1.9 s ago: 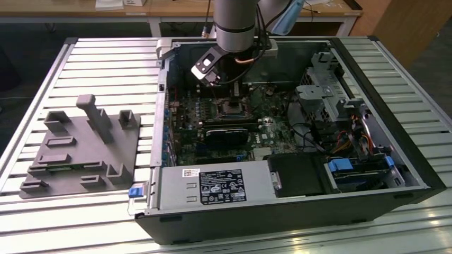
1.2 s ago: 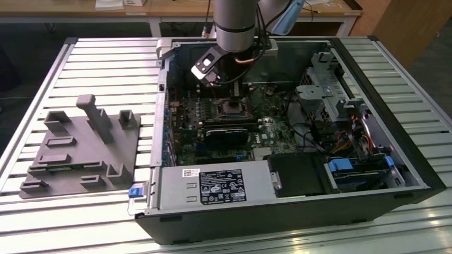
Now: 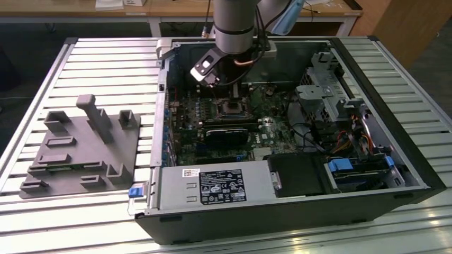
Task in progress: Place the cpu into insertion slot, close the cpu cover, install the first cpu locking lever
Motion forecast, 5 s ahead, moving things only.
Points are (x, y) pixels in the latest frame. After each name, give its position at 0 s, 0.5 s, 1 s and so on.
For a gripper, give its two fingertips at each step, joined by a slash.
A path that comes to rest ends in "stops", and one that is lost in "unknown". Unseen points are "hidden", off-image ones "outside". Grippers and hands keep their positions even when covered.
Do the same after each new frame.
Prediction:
gripper: (233, 109)/(233, 109) (233, 110)/(233, 110) (233, 110)/(233, 110) (233, 110)/(233, 110) (233, 110)/(233, 110) (233, 109)/(233, 108) (234, 105)/(234, 105) (234, 102)/(234, 101) (235, 98)/(235, 98) stops

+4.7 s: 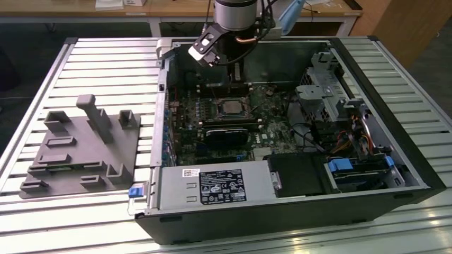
gripper: (235, 97)/(235, 97) (235, 97)/(235, 97) (235, 97)/(235, 96) (235, 95)/(235, 95) (235, 93)/(235, 93) (235, 93)/(235, 93) (238, 93)/(238, 93) (243, 93)/(243, 93) (248, 93)/(248, 92) (252, 92)/(252, 92) (255, 92)/(255, 92)

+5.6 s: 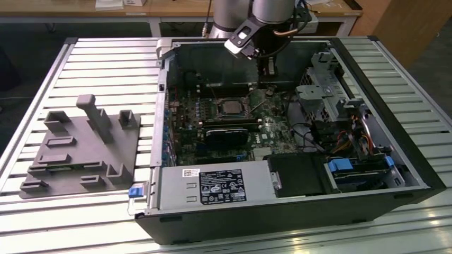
gripper: (261, 92)/(261, 92) (265, 92)/(265, 91) (269, 91)/(269, 91) (270, 91)/(270, 91) (270, 92)/(270, 92) (271, 93)/(271, 93) (271, 95)/(270, 95) (270, 97)/(270, 97) stops

